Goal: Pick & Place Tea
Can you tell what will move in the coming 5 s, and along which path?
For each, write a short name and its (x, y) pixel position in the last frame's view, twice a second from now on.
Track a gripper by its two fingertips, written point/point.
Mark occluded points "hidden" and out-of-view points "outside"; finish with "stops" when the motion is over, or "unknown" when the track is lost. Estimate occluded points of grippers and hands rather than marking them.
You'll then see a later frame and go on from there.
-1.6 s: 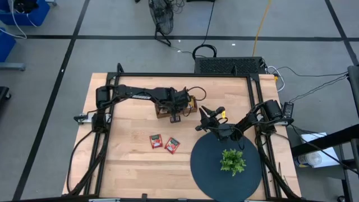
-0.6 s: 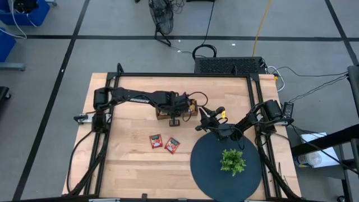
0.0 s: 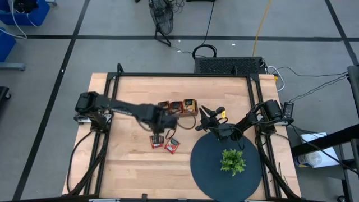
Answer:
red tea packet: (156, 141) hidden hidden hidden (171, 136) (176, 113) (178, 106) (179, 107) (179, 108) (180, 108) (182, 109)
robot's left gripper: (161, 126)/(161, 128) (155, 141)/(157, 150) (153, 139)/(155, 148) (156, 141)/(158, 148) (157, 139)/(157, 139) (173, 115)/(173, 115) (175, 110)/(175, 111) (175, 111)/(175, 112) (174, 109)/(175, 111) (174, 107)/(176, 112) (175, 107)/(177, 111)

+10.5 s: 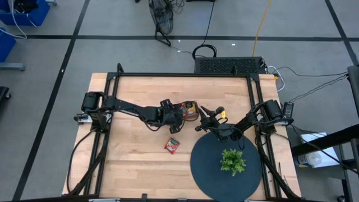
robot's left gripper: (176, 108)/(179, 118) (174, 107)/(178, 117) (170, 104)/(174, 113) (183, 119)/(184, 129) (184, 115)/(185, 124) (185, 114)/(186, 123) (184, 114)/(185, 123) (185, 116)/(186, 122) (185, 119)/(185, 119) (184, 115)/(184, 115) (178, 111)/(178, 111)

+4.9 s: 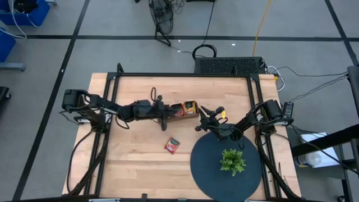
robot's left gripper: (179, 112)/(179, 112) (179, 112)/(180, 112) (180, 112)/(180, 112) (178, 107)/(179, 110) (178, 103)/(180, 109) (180, 112)/(180, 112) (183, 116)/(183, 116) (180, 113)/(180, 113) stops

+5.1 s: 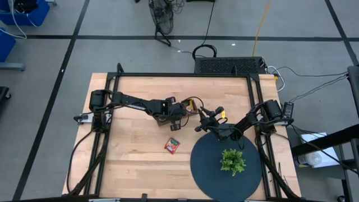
red tea packet: (172, 145) (172, 145) (172, 145) (172, 145) (172, 145) (172, 146) (174, 148) (176, 146) (179, 143) (180, 127) (180, 115)
robot's left gripper: (179, 113)/(179, 115) (179, 113)/(180, 119) (169, 137)/(171, 141) (166, 140)/(168, 142) (168, 140)/(170, 143) (168, 141)/(170, 144) (171, 146)/(173, 149) (171, 148)/(171, 149) (178, 141)/(178, 141) (178, 111)/(178, 111) (180, 114)/(180, 114)

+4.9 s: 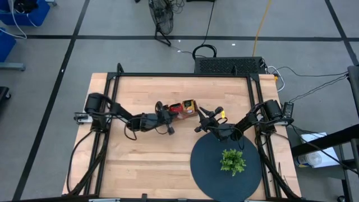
red tea packet: (180, 115) (178, 113) (177, 112) (176, 112) stops
robot's left gripper: (180, 113)/(180, 113) (179, 111)/(179, 111) (177, 112)/(177, 112) (176, 113)/(176, 113) (175, 113)/(175, 114) (175, 112)/(176, 115) (173, 106)/(176, 112) (147, 99)/(149, 104) (141, 106)/(143, 110) (138, 110)/(139, 115) (138, 112)/(139, 117)
robot's right gripper: (197, 109)/(199, 107) (197, 109)/(199, 107) (197, 109)/(199, 107) (197, 109)/(199, 107) (197, 109)/(199, 107) (197, 109)/(199, 107) (197, 109)/(199, 107) (197, 115)/(199, 113) (215, 112)/(215, 110) (220, 121)/(219, 119) (223, 119)/(223, 117)

